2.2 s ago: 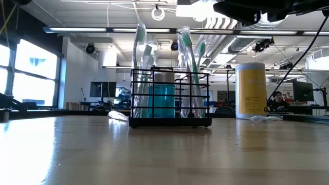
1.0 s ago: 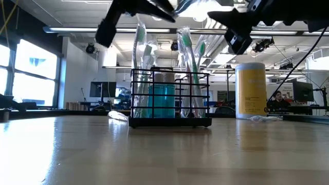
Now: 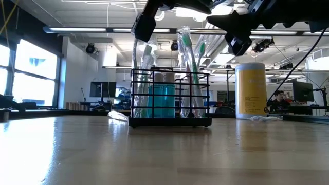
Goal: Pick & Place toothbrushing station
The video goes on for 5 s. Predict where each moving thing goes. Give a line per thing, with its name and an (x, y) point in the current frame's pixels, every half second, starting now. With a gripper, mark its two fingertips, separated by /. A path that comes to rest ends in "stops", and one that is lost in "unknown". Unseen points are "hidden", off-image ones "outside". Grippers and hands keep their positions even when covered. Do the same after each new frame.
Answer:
wrapped blue toothbrush: (218, 1) (225, 2) (232, 4) (240, 14) (220, 43) (213, 19) (206, 29) (198, 52) (195, 65) (195, 74) (196, 74)
robot's left gripper: outside/(212, 1) (213, 0)/(212, 1) (212, 0)/(212, 1) outside/(208, 11) outside outside (132, 49)/(126, 51) (132, 43)/(125, 44) stops
robot's right gripper: outside/(207, 19) (214, 3)/(210, 10) (211, 10)/(211, 10) (211, 15)/(211, 15) (210, 15)/(210, 15) outside outside (202, 25)/(202, 25) (195, 53)/(196, 53) (196, 64)/(196, 64) (198, 62)/(198, 62)

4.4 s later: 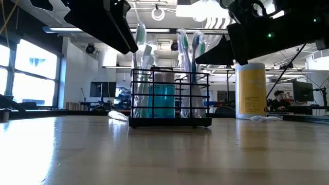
robot's left gripper: (135, 42)/(128, 42) (135, 42)/(128, 42) (134, 43)/(127, 43) (134, 43)/(127, 43) (134, 43)/(127, 43) (134, 43)/(127, 43) (133, 44)/(126, 44) (126, 48)/(117, 47) (126, 42)/(115, 38) stops
robot's right gripper: (195, 61)/(195, 61) (197, 63)/(197, 63) (200, 61)/(200, 61) (199, 61)/(200, 60) (200, 59)/(201, 58) (203, 53)/(204, 53) (234, 41)/(236, 39) (238, 36)/(240, 34) (246, 4)/(248, 4) (230, 38)/(230, 37) (249, 93)/(249, 92)

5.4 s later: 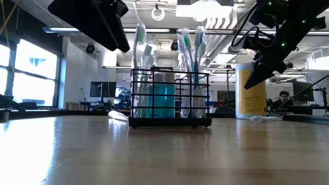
wrapped teal toothbrush: (266, 119) (266, 119) (266, 119) (266, 119) (266, 119) (266, 119) (266, 119) (266, 119) (270, 119) (283, 113) (265, 74)
robot's left gripper: (126, 41)/(116, 38) (124, 43)/(113, 41) (118, 44)/(105, 39) (118, 44)/(105, 39) (118, 44)/(105, 39) (118, 44)/(105, 39) (118, 44)/(105, 39) (119, 43)/(106, 39) (121, 41)/(110, 34) (127, 34)/(117, 24) (127, 34)/(116, 24)
robot's right gripper: (244, 89)/(244, 89) (241, 88)/(241, 87) (226, 73)/(225, 73) (227, 74)/(226, 73) (230, 78)/(227, 75) (229, 76)/(227, 76) (251, 99)/(249, 96) (262, 123)/(258, 117) (266, 129)/(263, 126) (263, 123)/(263, 123) (249, 72)/(249, 72)

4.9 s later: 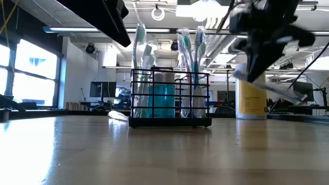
wrapped teal toothbrush: (270, 88) (243, 16) (213, 19) (199, 37) (195, 62) (196, 70) (197, 70) (196, 70) stops
robot's left gripper: (127, 34)/(116, 24) (128, 34)/(117, 23) (128, 34)/(118, 23) (134, 28)/(125, 15) (135, 27)/(125, 15) (134, 28)/(125, 15) (131, 30)/(123, 18) (125, 26)/(120, 12) (98, 29)/(101, 28) (103, 52)/(101, 53) (115, 81)/(112, 82)
robot's right gripper: (248, 85)/(247, 85) outside outside (197, 3)/(197, 3) (188, 33)/(188, 33) (187, 47)/(187, 47) (195, 41)/(195, 49) (219, 1)/(213, 16) outside outside outside/(242, 2)

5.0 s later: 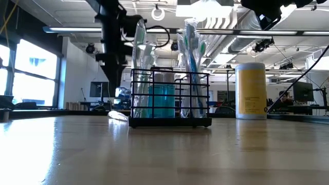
wrapped purple toothbrush: (119, 116) (119, 116) (119, 116) (121, 116) (105, 115) (99, 70) hidden hidden hidden (266, 4) (264, 6)
robot's left gripper: (115, 81)/(112, 82) (120, 99)/(116, 101) (114, 112)/(111, 114) (104, 124)/(101, 125) (92, 116)/(92, 116) (82, 67)/(82, 67) outside outside outside outside outside
robot's right gripper: outside/(242, 2) outside/(241, 3) outside/(241, 3) outside/(239, 12) outside/(239, 12) outside/(236, 1) outside outside outside outside outside

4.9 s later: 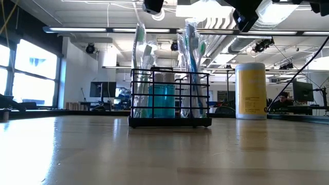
wrapped purple toothbrush: (264, 5) (261, 7) (236, 16) (227, 20) (219, 23) (211, 32) (205, 51) (199, 70) stops
robot's left gripper: outside outside outside outside outside (144, 8)/(130, 2) (148, 8)/outside (143, 24)/(126, 16) (137, 25)/(118, 14) (138, 24)/(118, 13) (137, 12)/outside
robot's right gripper: outside outside outside outside outside outside (197, 15)/(197, 16) (189, 51)/(189, 51) (191, 52)/(191, 55) (212, 6)/(208, 18) outside/(284, 17)

